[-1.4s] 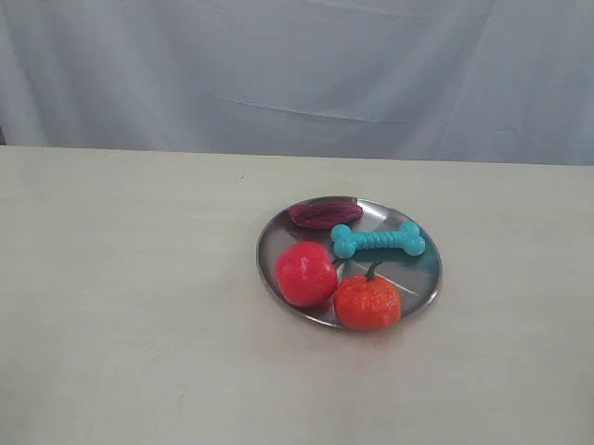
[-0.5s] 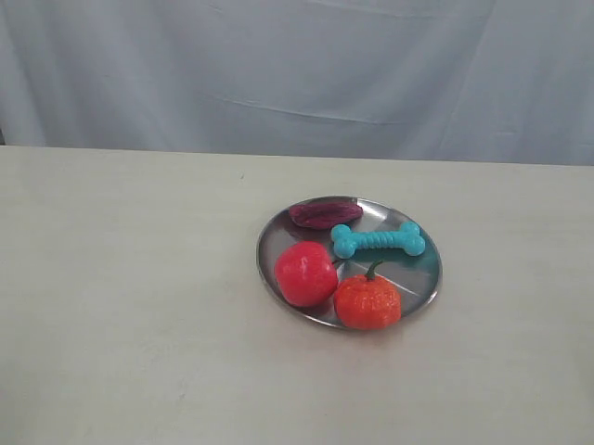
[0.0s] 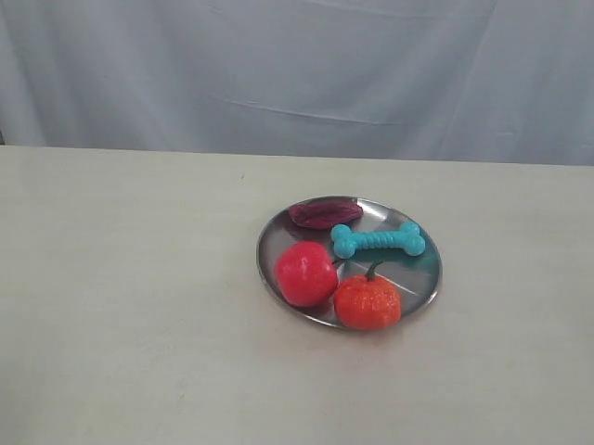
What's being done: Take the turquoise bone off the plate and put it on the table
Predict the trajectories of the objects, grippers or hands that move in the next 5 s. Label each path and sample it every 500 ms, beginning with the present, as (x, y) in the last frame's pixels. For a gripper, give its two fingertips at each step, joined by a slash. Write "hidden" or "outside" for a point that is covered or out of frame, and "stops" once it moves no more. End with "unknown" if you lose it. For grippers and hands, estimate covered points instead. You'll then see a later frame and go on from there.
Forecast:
turquoise toy bone: (378, 240) (378, 240) (378, 240) (378, 240) (378, 240) (378, 240) (377, 240) (376, 239) (382, 221) (434, 137) (487, 53)
robot's right gripper: outside outside outside (466, 106)/(466, 106) (415, 223)/(429, 202) (378, 230)/(388, 205) (372, 243)/(382, 217) (370, 243)/(380, 218) (370, 238)/(377, 223) (356, 191)/(367, 177) (434, 44)/(461, 36)

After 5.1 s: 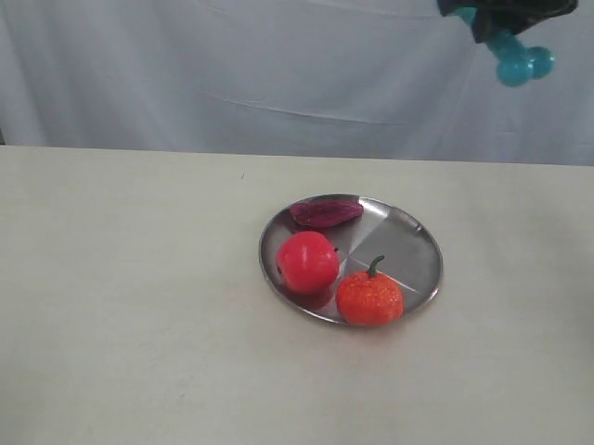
turquoise toy bone: (497, 36) (494, 140) (491, 244) (488, 290) stops
robot's right gripper: (472, 33)/(503, 26) (541, 83)/(577, 81) (500, 238)/(530, 242) (475, 281)/(502, 285) (471, 284)/(509, 289) (547, 142)/(560, 143) outside outside outside outside outside

